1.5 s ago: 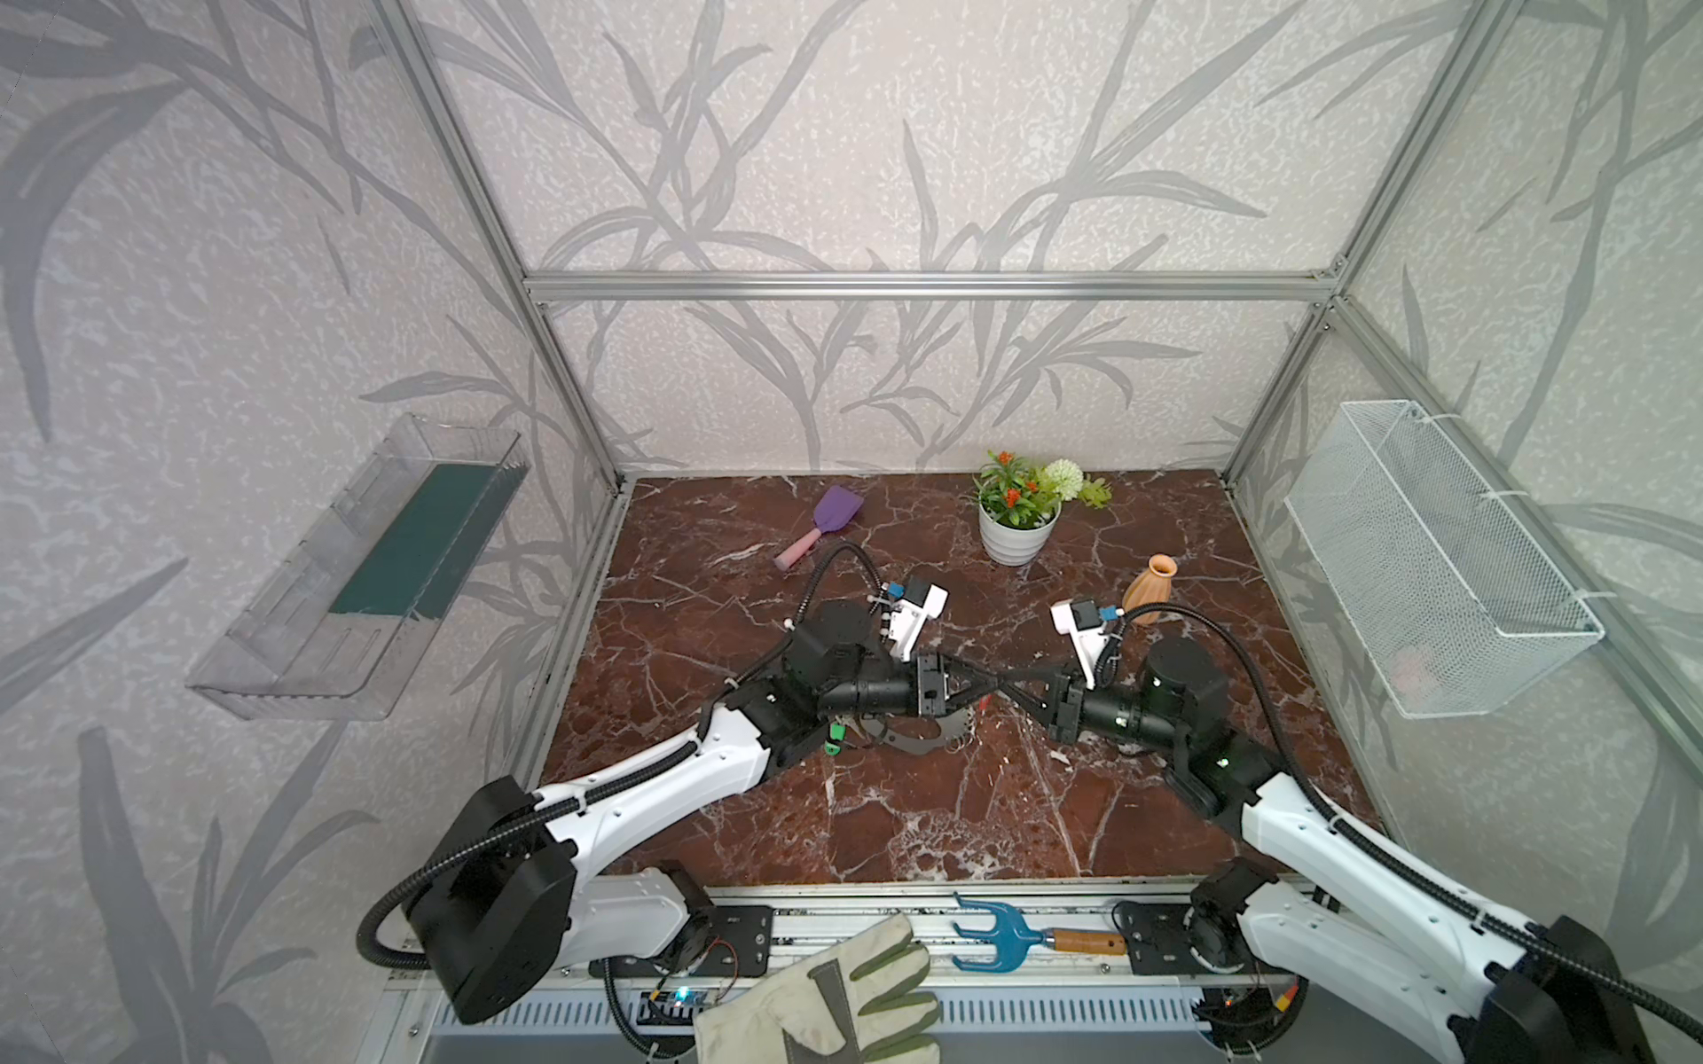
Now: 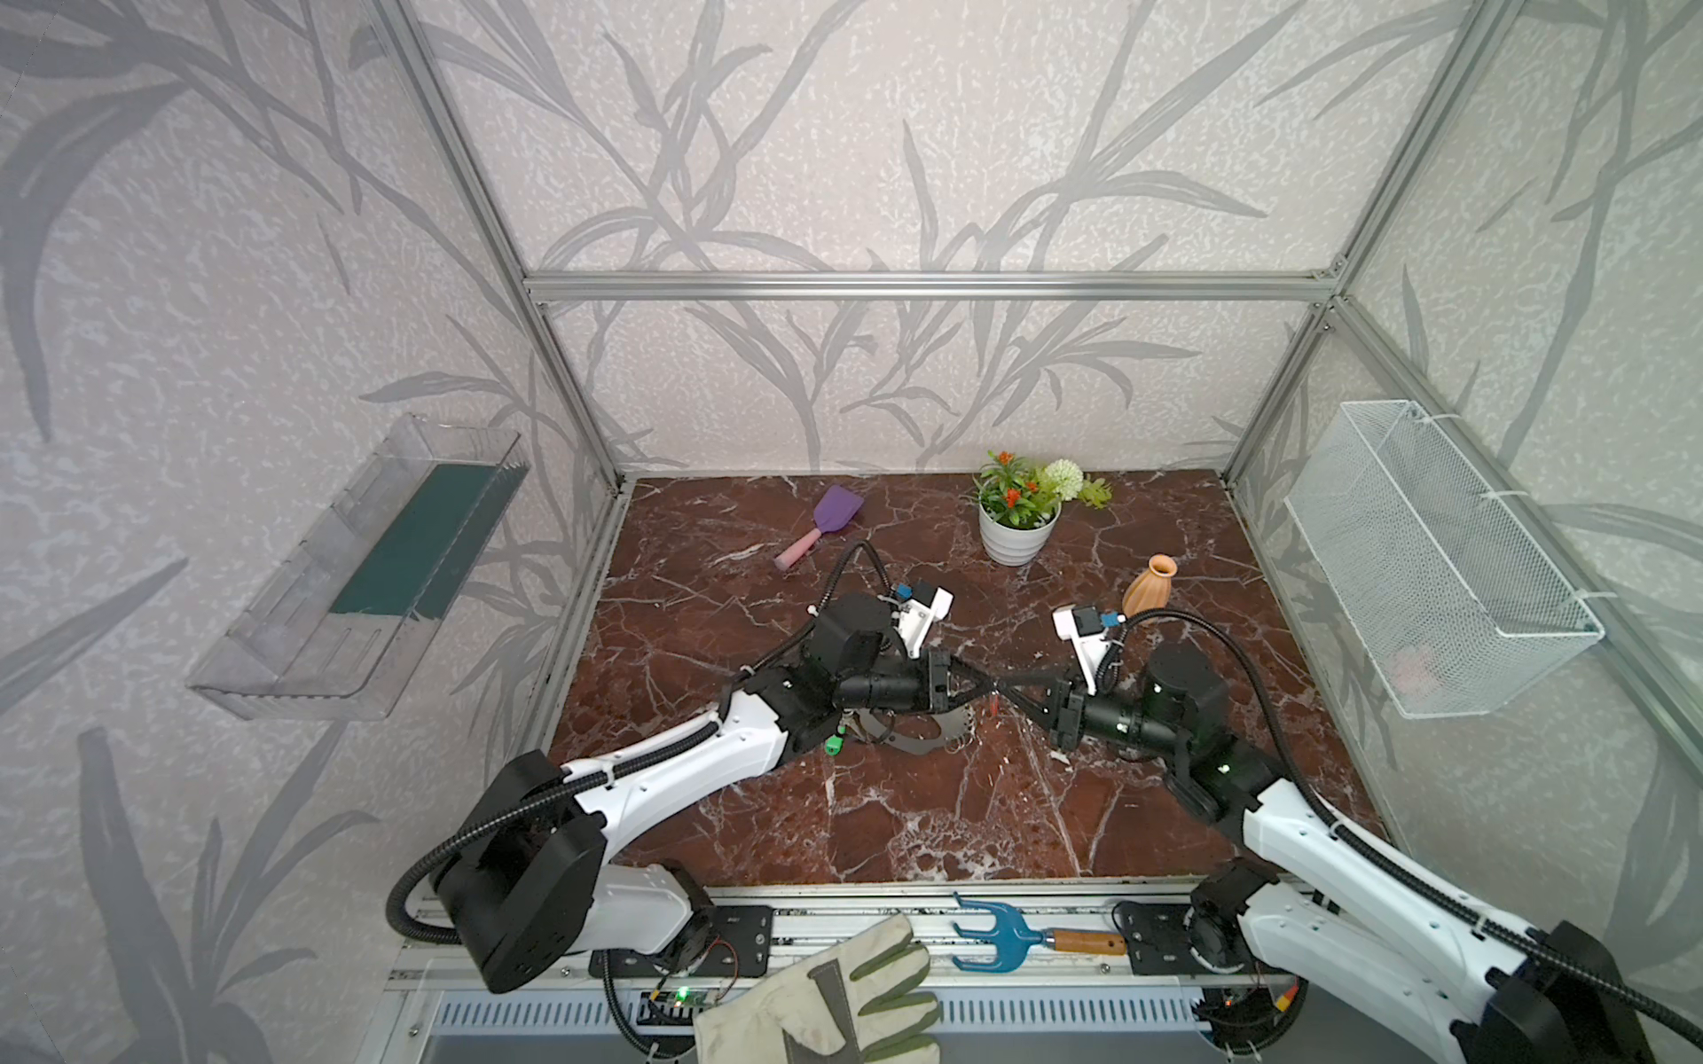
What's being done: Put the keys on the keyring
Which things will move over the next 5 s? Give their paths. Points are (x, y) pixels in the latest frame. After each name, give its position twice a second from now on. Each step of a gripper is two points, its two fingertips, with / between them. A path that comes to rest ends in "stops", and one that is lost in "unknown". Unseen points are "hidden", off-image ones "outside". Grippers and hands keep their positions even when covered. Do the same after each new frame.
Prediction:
robot's left gripper: (988, 685)/(991, 685) (984, 680)/(987, 680) (955, 695)/(972, 692) (929, 715)/(953, 735) (944, 687)/(970, 711) (962, 682)/(988, 709) (974, 679)/(992, 695) (977, 680)/(983, 685) (981, 689)/(981, 689) (978, 679)/(979, 680) (974, 711)/(974, 711)

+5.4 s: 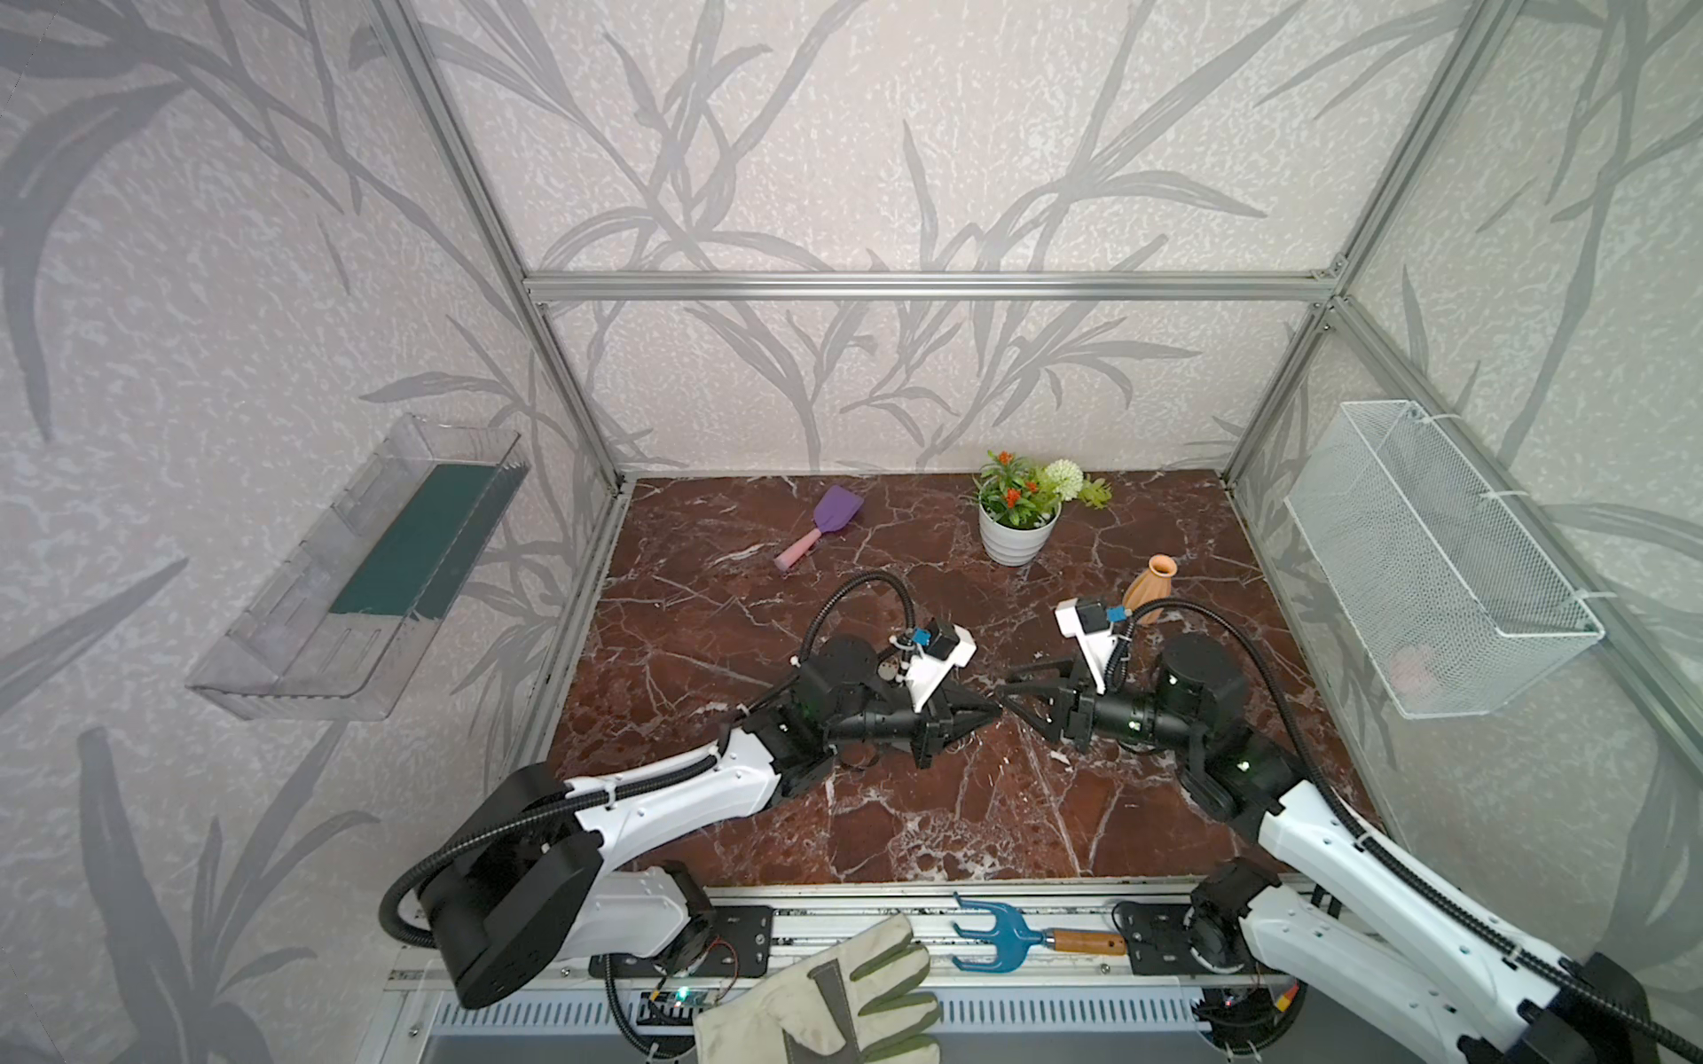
robot's left gripper: (999, 712)/(999, 712) (1000, 711)/(1000, 711) (1002, 718)/(1002, 718) (1000, 706)/(1001, 716) (960, 695)/(972, 723) (945, 648)/(959, 672) (982, 657)/(989, 672) (993, 666)/(995, 671) (1000, 670)/(1000, 670) (986, 689)/(986, 689) (1001, 715)/(1001, 715)
robot's right gripper: (996, 691)/(1005, 675) (999, 701)/(1003, 689) (997, 697)/(997, 696) (999, 691)/(999, 690) (1000, 666)/(1000, 665) (1001, 655)/(1001, 655) (1003, 656)/(1003, 655) (1003, 658)/(1003, 657) (1006, 660)/(1006, 659) (1020, 674)/(1022, 657) (1006, 701)/(1007, 689)

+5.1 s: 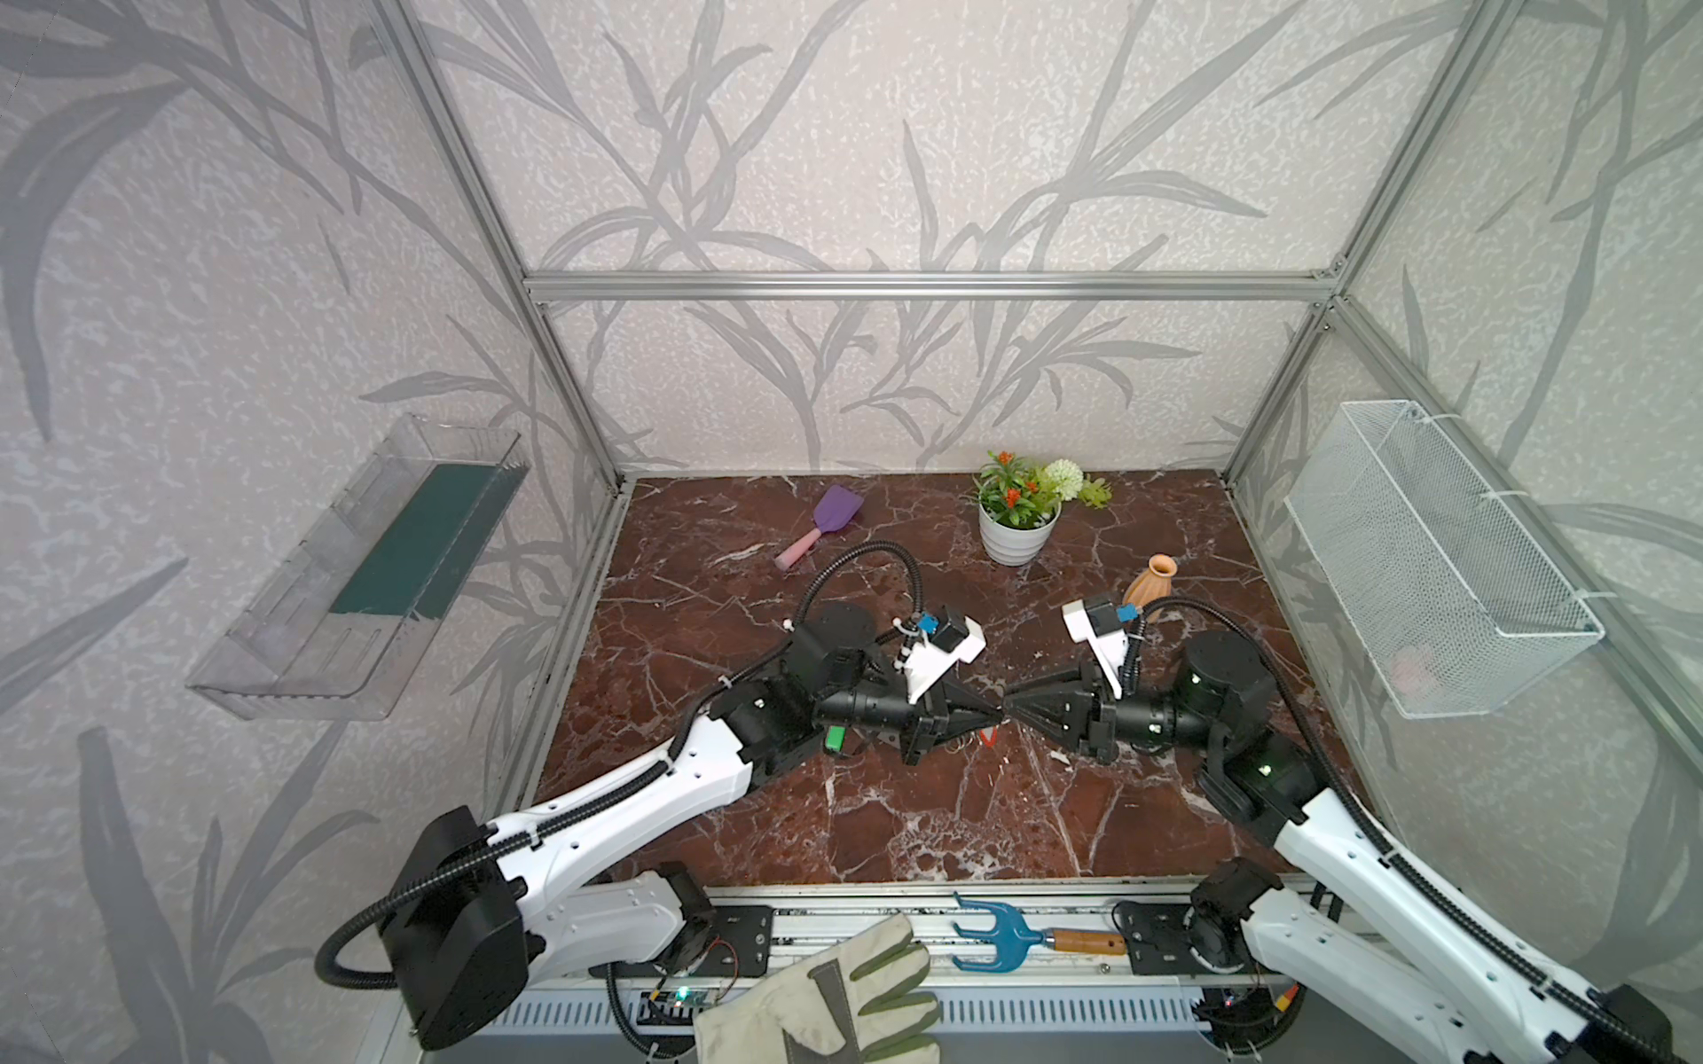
robot's left gripper: (1001, 717)/(1001, 718) (998, 713)/(999, 713) (996, 709)/(996, 709) (961, 674)/(973, 698) (949, 644)/(961, 665) (984, 664)/(991, 682) (994, 665)/(999, 678) (990, 658)/(993, 666) (990, 663)/(990, 663) (988, 691)/(988, 691) (991, 713)/(991, 714)
robot's right gripper: (1003, 703)/(1004, 693) (1001, 705)/(1002, 700) (1001, 704)/(1001, 703) (996, 679)/(996, 679) (1000, 658)/(1000, 657) (1003, 647)/(1003, 646) (1002, 649)/(1002, 648) (1002, 651)/(1002, 650) (1001, 656)/(1001, 654) (1004, 697)/(1008, 678) (992, 723)/(993, 715)

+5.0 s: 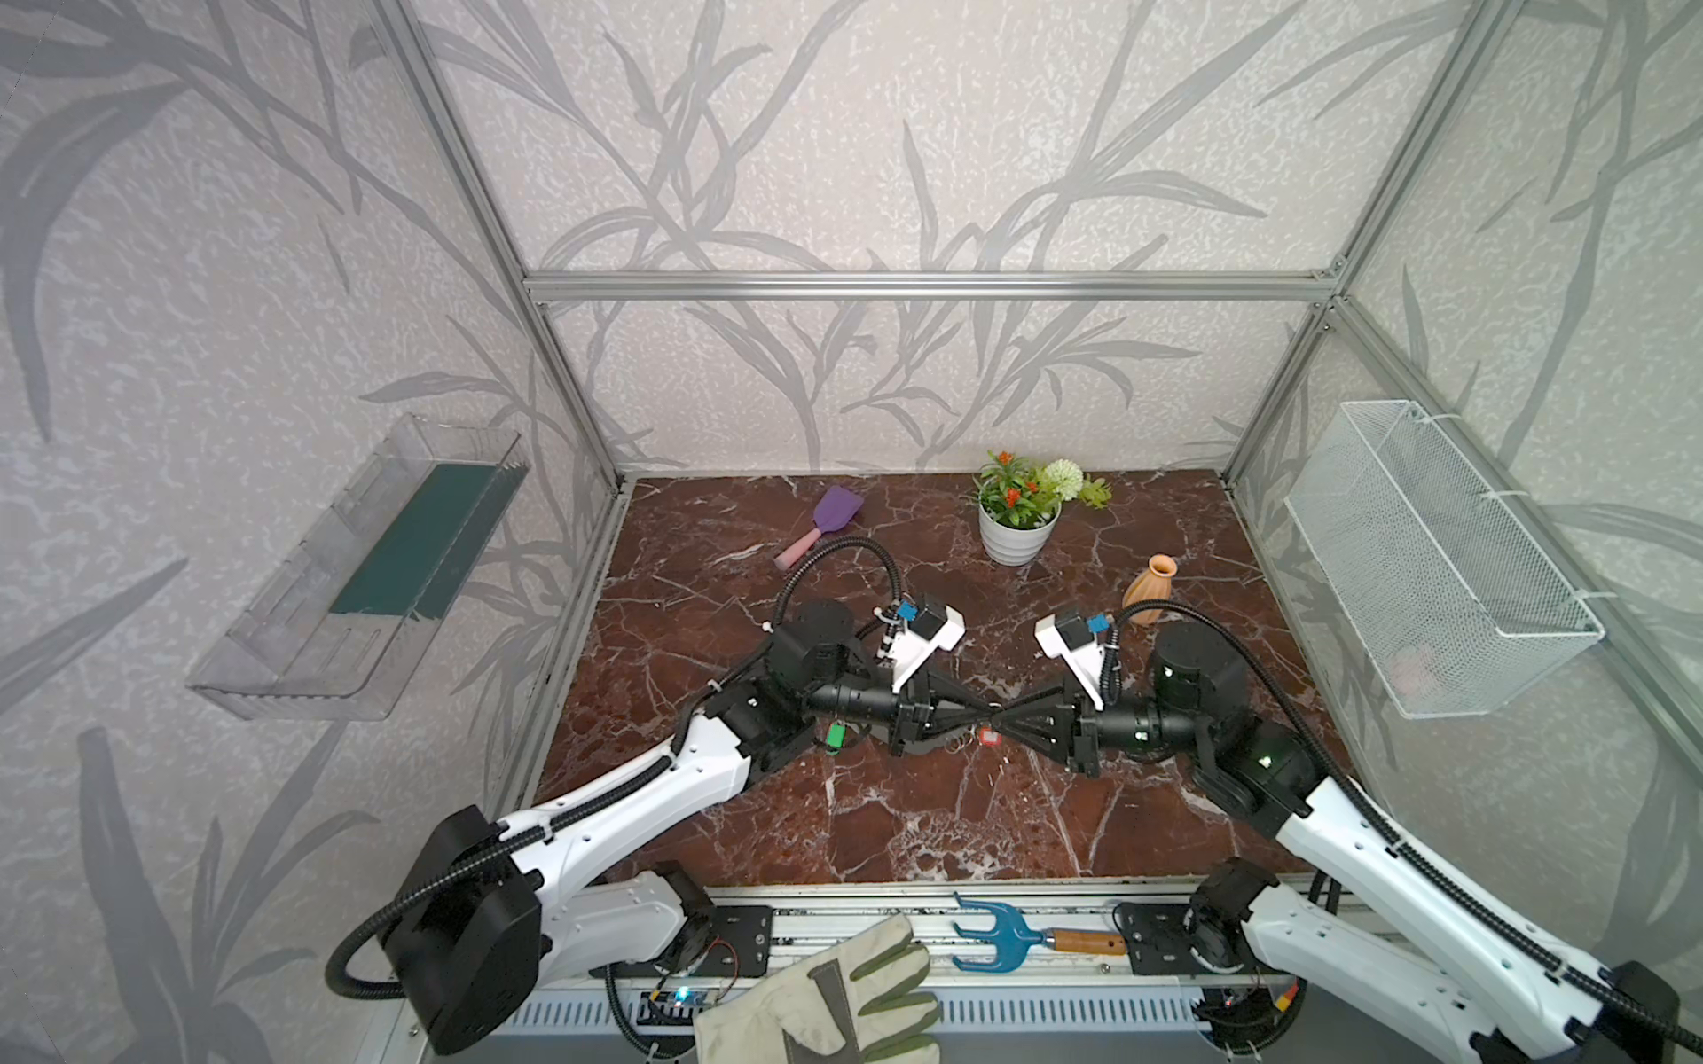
robot's left gripper: (991, 713)/(991, 714) (990, 716)/(990, 716) (965, 680)/(973, 703) (972, 684)/(976, 696) (981, 697)/(981, 699) (984, 698)/(984, 699) (986, 701)/(986, 702) (986, 704)/(986, 704) (986, 704)/(986, 705) (986, 704)/(986, 705) (894, 656)/(932, 688)
robot's right gripper: (992, 723)/(993, 715) (992, 720)/(992, 720) (992, 710)/(992, 709) (989, 697)/(989, 696) (988, 694)/(988, 693) (989, 693)/(989, 692) (986, 704)/(987, 694) (988, 702)/(989, 688) (989, 694)/(990, 690) (989, 691)/(989, 690) (994, 678)/(995, 677)

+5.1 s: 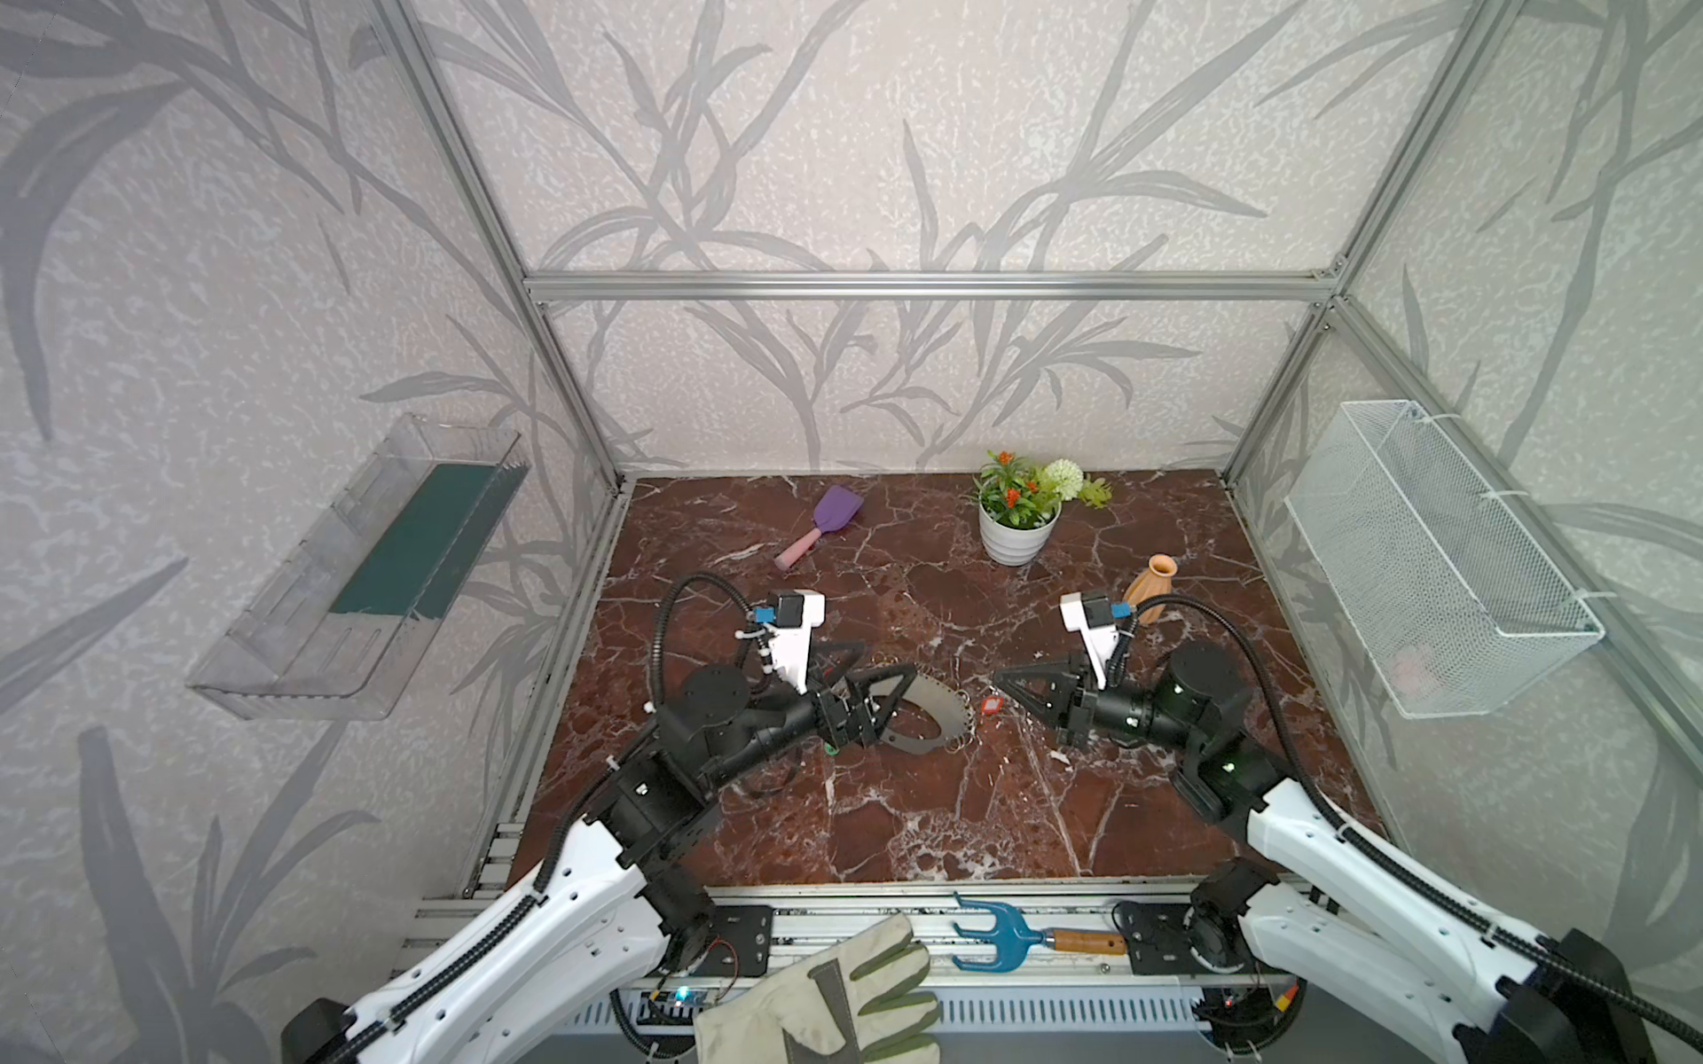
robot's left gripper: (869, 647)/(915, 670) (849, 664)/(903, 669) (869, 657)/(901, 658) (872, 660)/(902, 661) (875, 655)/(899, 655) (879, 655)/(895, 655) (864, 661)/(874, 662) (882, 645)/(896, 648) (884, 653)/(899, 656) stops

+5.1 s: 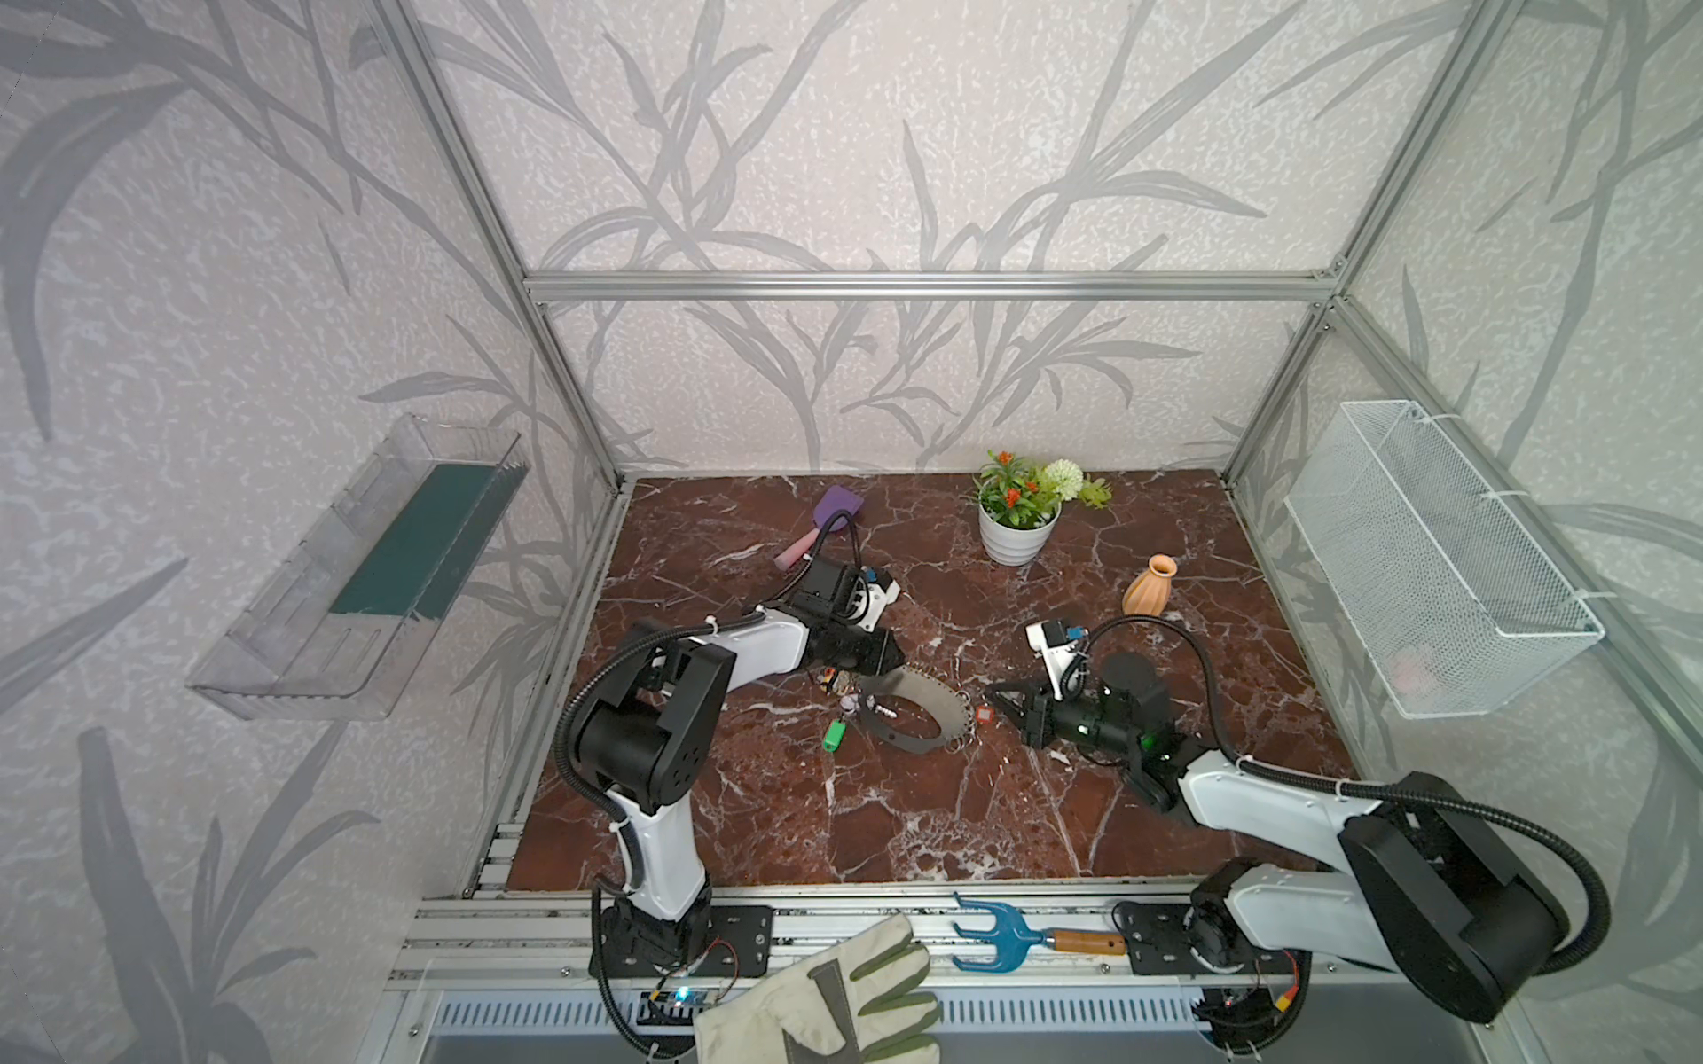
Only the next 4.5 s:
key with red tag: (982, 708) (980, 709) (979, 710) (979, 708) (979, 708) (979, 708) (982, 705) (994, 692) (1028, 675) (1020, 690)
robot's left gripper: (896, 659)/(903, 661) (905, 659)/(914, 661) (909, 659)/(921, 661) (908, 657)/(920, 659) (911, 659)/(921, 661) (909, 663)/(916, 664) (912, 666)/(913, 666) (929, 668)/(929, 668) (965, 679)/(965, 679) (974, 679)/(974, 679)
robot's right gripper: (988, 689)/(988, 689) (987, 690)/(988, 690) (986, 691)/(987, 690) (986, 691)/(987, 691) (985, 688)/(986, 688) (985, 688)/(986, 688) (985, 688)/(986, 688) (998, 674)/(999, 673) (1034, 644)/(1035, 644) (1022, 681)/(1022, 680)

